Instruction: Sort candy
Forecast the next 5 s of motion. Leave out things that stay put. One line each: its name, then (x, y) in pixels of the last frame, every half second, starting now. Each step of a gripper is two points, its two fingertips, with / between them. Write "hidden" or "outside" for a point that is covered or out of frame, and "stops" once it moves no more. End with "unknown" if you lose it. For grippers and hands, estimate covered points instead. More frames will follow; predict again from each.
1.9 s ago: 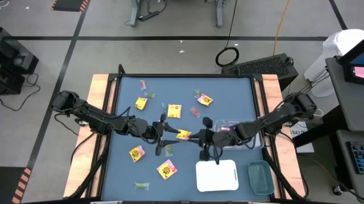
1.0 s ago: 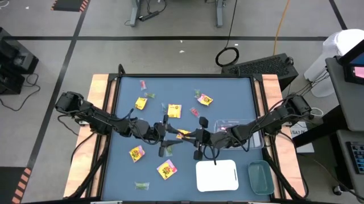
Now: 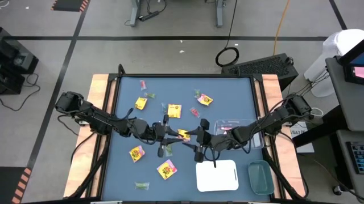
pink candy stick: (180, 137) (178, 139) (176, 140) (175, 140) (174, 140) (174, 140) (173, 141) (173, 141) stops
robot's left gripper: (183, 137)/(183, 140) (183, 138)/(183, 142) (180, 131)/(178, 144) (167, 129)/(167, 140) (169, 131)/(167, 140) (172, 133)/(170, 140) (171, 137)/(171, 139) (171, 138)/(170, 140) (171, 140)/(170, 142) (170, 140)/(170, 142) (173, 137)/(171, 143)
robot's right gripper: (183, 142)/(185, 133) (183, 139)/(183, 138) (184, 142)/(185, 140) (183, 146)/(184, 143) (175, 145)/(176, 140) (177, 148)/(178, 143) (177, 149)/(178, 144) (178, 146)/(180, 139) (173, 145)/(175, 138) (173, 142)/(173, 141) (174, 144)/(174, 143)

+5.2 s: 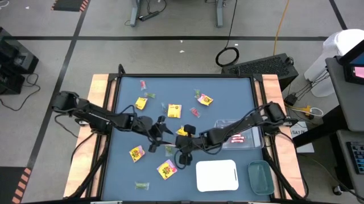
pink candy stick: (173, 146) (183, 143) (190, 140) (206, 139) (204, 128) (204, 131) (204, 139) (204, 139) (203, 130) (204, 125) (206, 133)
robot's left gripper: (174, 134)/(171, 143) (169, 131)/(166, 141) (170, 135)/(167, 145) (168, 140)/(165, 150) stops
robot's right gripper: (176, 146)/(176, 145) (185, 144)/(186, 142) (194, 141)/(194, 140) (209, 141)/(209, 139) (207, 129)/(207, 127) (207, 136)/(207, 134) (206, 140)/(206, 138) (206, 141)/(206, 139) (206, 130)/(207, 129) (206, 129)/(207, 127) (210, 136)/(210, 135)

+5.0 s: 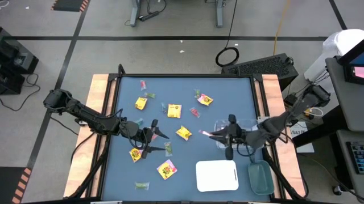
pink candy stick: (206, 133) (224, 135) stops
robot's left gripper: (169, 139)/(166, 150) (169, 138)/(166, 149) (170, 136)/(167, 147) (171, 131)/(171, 142) (172, 133)/(171, 144) (181, 135)/(179, 144) (185, 136)/(182, 145) (183, 133)/(181, 141) (182, 134)/(182, 135) (181, 138)/(181, 138) (180, 132)/(179, 137)
robot's right gripper: (210, 136)/(210, 135) (231, 133)/(231, 132) (233, 135)/(236, 131) (220, 138)/(223, 133) (200, 144)/(202, 139) (191, 142)/(194, 137) (193, 146)/(195, 140) (193, 146)/(195, 141) stops

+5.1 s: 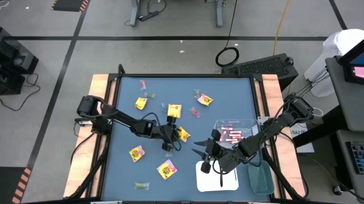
yellow candy packet: (183, 134) (183, 133) (183, 133) (184, 134) (183, 135) (184, 135) (187, 135) (185, 142) (183, 148) stops
robot's left gripper: (181, 131)/(180, 136) (180, 130)/(179, 136) (179, 130)/(178, 136) (181, 129)/(180, 137) (181, 132)/(180, 136) (181, 133)/(181, 136) (184, 133)/(183, 137) (181, 142)/(180, 145) (180, 145)/(180, 148) stops
robot's right gripper: (192, 149)/(194, 143) (192, 149)/(194, 144) (192, 150)/(194, 144) (192, 149)/(194, 144) (192, 149)/(194, 144) (192, 149)/(194, 144) (192, 149)/(194, 144) (189, 151)/(193, 140) (182, 152)/(185, 142) (183, 149)/(184, 146) (184, 148)/(184, 148)

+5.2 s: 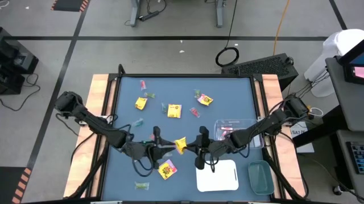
yellow candy packet: (181, 145) (185, 139) (185, 143) (184, 145) (185, 155) (187, 157) (187, 157) (185, 155) (182, 146) (182, 145) (187, 150)
robot's left gripper: (175, 144)/(175, 148) (168, 142)/(167, 146) (165, 138)/(165, 143) stops
robot's right gripper: (184, 147)/(184, 146) (189, 142)/(189, 141) (189, 146)/(189, 146) (188, 147)/(188, 146) (188, 155)/(188, 154) (189, 156)/(189, 156) (189, 156)/(189, 156) (188, 154)/(188, 154) (186, 147)/(186, 147) (185, 146)/(185, 146) (189, 159)/(189, 158)

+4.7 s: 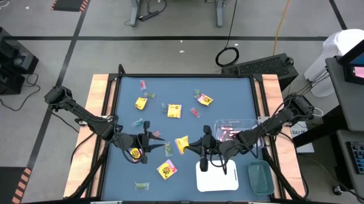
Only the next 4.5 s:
yellow candy packet: (182, 144) (191, 153) (200, 162) (208, 169) (208, 169) (208, 169) hidden hidden hidden hidden
robot's left gripper: (165, 140)/(165, 144) (165, 140)/(165, 144) (165, 139)/(165, 143) (169, 131)/(169, 135) (172, 125)/(172, 129) (172, 115)/(174, 122) (175, 113)/(176, 121) (174, 110)/(175, 118) (175, 116)/(175, 122) (175, 118)/(175, 121)
robot's right gripper: (186, 146)/(186, 146) (195, 170)/(195, 170) (209, 174)/(209, 174) (211, 171)/(211, 170) (210, 175)/(211, 171) (201, 175)/(201, 170) (197, 167)/(197, 162) (196, 170)/(196, 165) stops

